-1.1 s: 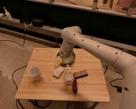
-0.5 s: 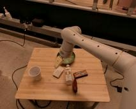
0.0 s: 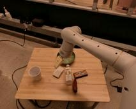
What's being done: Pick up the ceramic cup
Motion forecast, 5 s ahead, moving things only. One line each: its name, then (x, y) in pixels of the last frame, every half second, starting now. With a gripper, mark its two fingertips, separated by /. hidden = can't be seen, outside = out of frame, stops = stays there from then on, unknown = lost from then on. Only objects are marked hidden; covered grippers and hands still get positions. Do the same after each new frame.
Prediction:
robot's right gripper: (69, 62)/(58, 69) (69, 62)/(58, 69) (69, 62)/(58, 69) (66, 57)/(57, 66) (55, 55)/(46, 65) (55, 55)/(46, 65) (48, 57)/(40, 67) (47, 58)/(39, 68) (45, 57)/(39, 68) (42, 60)/(37, 72) (43, 66)/(39, 76)

